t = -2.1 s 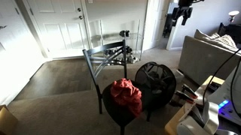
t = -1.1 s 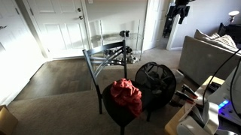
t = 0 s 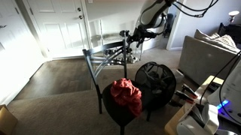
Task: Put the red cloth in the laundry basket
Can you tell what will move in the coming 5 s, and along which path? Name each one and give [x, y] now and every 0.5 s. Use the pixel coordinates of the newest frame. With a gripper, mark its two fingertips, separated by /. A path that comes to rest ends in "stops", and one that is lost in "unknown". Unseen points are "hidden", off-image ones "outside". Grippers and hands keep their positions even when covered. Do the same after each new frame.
red cloth: [127, 96] [127, 96] [127, 96] [127, 96] [127, 96] [127, 96] [127, 96] [127, 97] [127, 97] [128, 95] [130, 92]
gripper: [137, 47]/[129, 47] [133, 56]/[125, 57] [134, 62]/[126, 64] [133, 63]/[125, 64] [134, 65]/[126, 67] [133, 75]/[125, 77] [132, 81]/[124, 83] [130, 85]/[124, 87] [128, 86]/[125, 87] [128, 84]/[127, 84] [134, 77]/[133, 77]

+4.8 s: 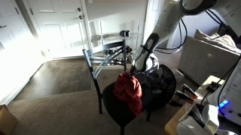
red cloth: [129, 93] [132, 90] [131, 84] [132, 77] [133, 75] [133, 73] [134, 71] [138, 63] [142, 55] [152, 48] [160, 50]
gripper: [131, 78]/[130, 79] [136, 77]/[135, 77] [133, 70]/[133, 70] [134, 62]/[134, 62] [135, 58]/[135, 58] [136, 57]/[135, 56] [134, 59]/[134, 59] [135, 59]/[134, 58] [142, 45]/[142, 44] [156, 31]/[155, 31] [164, 35]/[163, 34]

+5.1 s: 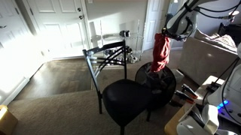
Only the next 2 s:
red cloth: [161, 53] [158, 59] [159, 57] [158, 62] [153, 78]
gripper: [163, 38]/[162, 37] [160, 44]/[160, 44] [164, 42]/[163, 42] [164, 41]/[163, 39] [162, 43]/[157, 40]

